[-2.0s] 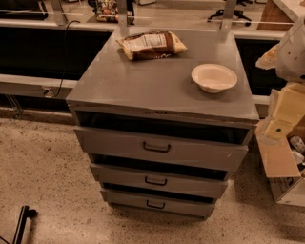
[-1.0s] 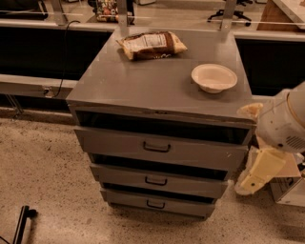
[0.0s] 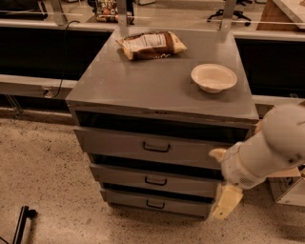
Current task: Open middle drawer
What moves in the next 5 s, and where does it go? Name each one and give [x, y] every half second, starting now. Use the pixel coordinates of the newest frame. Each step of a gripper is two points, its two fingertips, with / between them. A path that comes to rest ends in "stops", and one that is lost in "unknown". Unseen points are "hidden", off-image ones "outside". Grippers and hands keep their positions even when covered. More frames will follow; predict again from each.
gray drawer with black handle: [158, 179] [158, 179] [158, 179] [158, 179] [158, 179] [158, 179] [158, 179] [158, 179] [158, 181] [157, 184] [156, 186]
robot gripper: [210, 153]/[216, 217] [201, 173]/[208, 236] [198, 170]/[204, 233] [194, 177]/[199, 235] [193, 177]/[194, 231] [192, 174]/[191, 224] [192, 169]/[190, 215] [190, 173]/[188, 204] [189, 180]/[187, 202] [189, 185]/[188, 207] [190, 183]/[191, 219]

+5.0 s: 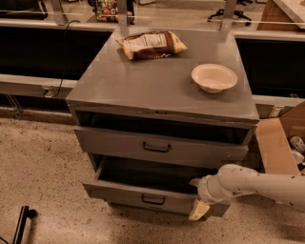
gray drawer with black handle: [156, 186] [156, 186] [156, 186] [156, 186] [156, 187] [155, 192] stops
robot gripper: [190, 183]/[191, 219] [193, 174]/[191, 220] [192, 174]/[191, 221] [189, 186]/[189, 226] [187, 193]/[187, 227] [186, 204]/[189, 230] [185, 199]/[194, 234] [186, 182]/[194, 226] [184, 183]/[187, 206] [188, 192]/[188, 197] [189, 200]/[190, 203]

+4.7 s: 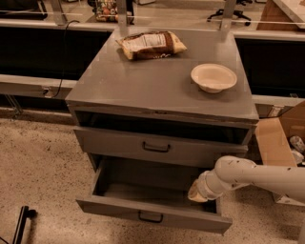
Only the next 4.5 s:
gray drawer with black handle: [155, 193] [155, 193] [154, 196] [154, 199] [153, 203] stops
robot gripper: [188, 195]/[189, 198] [189, 202]/[190, 205] [190, 209]/[191, 212] [192, 215]/[193, 219] [193, 222]/[195, 226] [192, 222]/[195, 226] [190, 224]/[192, 228] [187, 226]/[189, 231] [186, 228]/[188, 232] [185, 230]/[187, 234]

